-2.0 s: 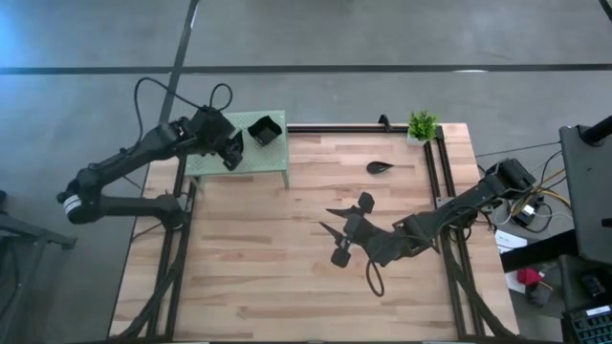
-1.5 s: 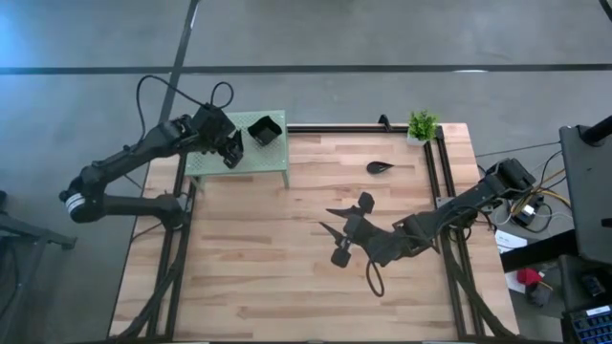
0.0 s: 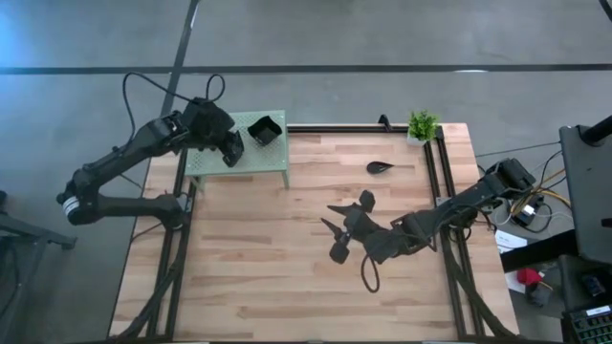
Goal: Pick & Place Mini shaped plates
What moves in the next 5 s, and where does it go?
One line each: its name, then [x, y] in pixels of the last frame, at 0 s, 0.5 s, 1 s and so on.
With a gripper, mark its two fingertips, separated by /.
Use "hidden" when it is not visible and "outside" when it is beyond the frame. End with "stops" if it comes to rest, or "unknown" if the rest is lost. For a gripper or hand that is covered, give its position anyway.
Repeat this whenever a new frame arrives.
robot's left gripper: [237, 136]/[239, 139] [237, 158]/[239, 161] [237, 161]/[239, 163] [237, 155]/[239, 157] [249, 163]/[250, 166] [256, 171]/[256, 174] stops
robot's right gripper: [321, 218]/[328, 208] [322, 216]/[328, 206] [322, 216]/[328, 206] [322, 216]/[328, 205] [348, 185]/[357, 179] [373, 169]/[381, 165] [378, 170]/[384, 165] [378, 173]/[383, 168] [378, 175]/[382, 170] [380, 171]/[380, 171] [364, 172]/[364, 172]

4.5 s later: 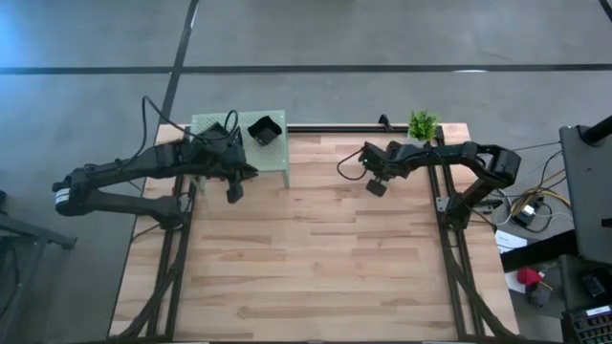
robot's left gripper: [256, 171]/[257, 174] [256, 171]/[257, 174] [257, 175]/[258, 178] [257, 198]/[256, 202] [253, 220]/[252, 224] stops
robot's right gripper: [380, 171]/[380, 171] [364, 172]/[364, 172] [325, 208]/[325, 208] [297, 244]/[296, 244] [289, 252]/[289, 252] [287, 251]/[287, 251] [288, 250]/[288, 249] [289, 253]/[287, 250] [288, 250]/[285, 246] [294, 255]/[293, 252] [298, 260]/[297, 258]

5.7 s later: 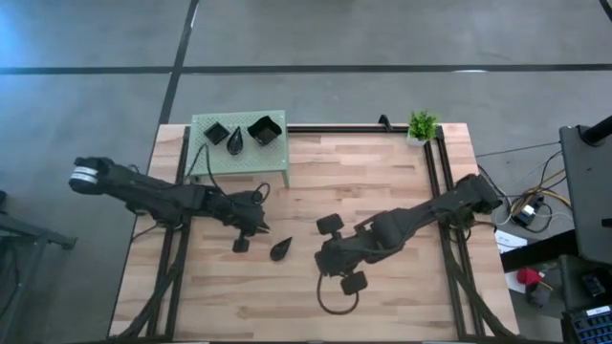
black teardrop mini plate: [280, 249] [280, 249] [280, 249] [281, 250] [282, 250] [281, 249] [282, 249] [282, 248] [272, 225] [257, 188] [242, 157]
robot's left gripper: [269, 229]/[268, 232] [273, 234]/[273, 237] [280, 239]/[280, 241] [279, 241]/[279, 244] [279, 241]/[280, 244] [279, 243]/[279, 246] [279, 244]/[279, 246] [279, 245]/[279, 245] [275, 231]/[275, 231] [263, 197]/[263, 197] [234, 151]/[234, 151]

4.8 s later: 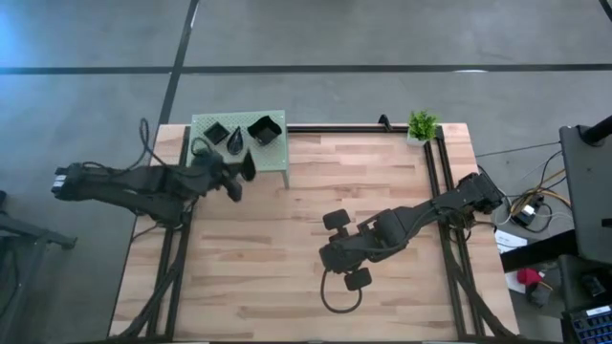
black teardrop mini plate: [248, 166] [233, 142] stops
robot's left gripper: [245, 164]/[245, 164] [226, 142]/[226, 142] [229, 140]/[229, 140] [228, 137]/[228, 137] [226, 132]/[230, 134] [230, 137]/[230, 137] [237, 168]/[237, 168] [231, 188]/[231, 188] [210, 187]/[210, 187] [198, 184]/[198, 184] [200, 185]/[200, 185]
robot's right gripper: [329, 256]/[328, 252] [329, 256]/[328, 252] [329, 255]/[328, 252] [329, 255]/[328, 252] [329, 255]/[328, 251] [327, 233]/[326, 233] [339, 228]/[339, 228] [369, 216]/[369, 216] [393, 206]/[393, 206] [407, 200]/[407, 200] [420, 194]/[420, 194]

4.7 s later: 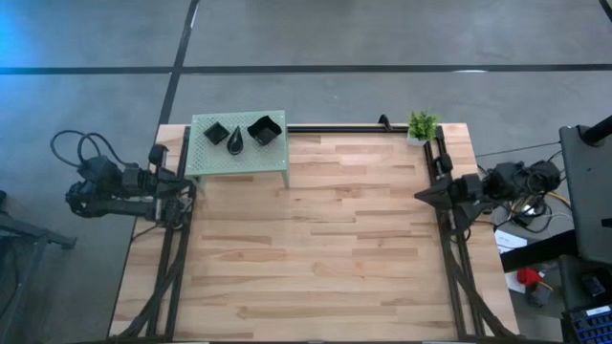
robot's left gripper: [199, 184]/[199, 184] [201, 186]/[201, 186] [221, 196]/[221, 196] [235, 205]/[235, 205] [240, 209]/[240, 209] stops
robot's right gripper: [413, 197]/[413, 197] [427, 191]/[427, 191] [424, 197]/[424, 197] [405, 211]/[405, 211] [396, 218]/[396, 218] [393, 215]/[393, 215] stops

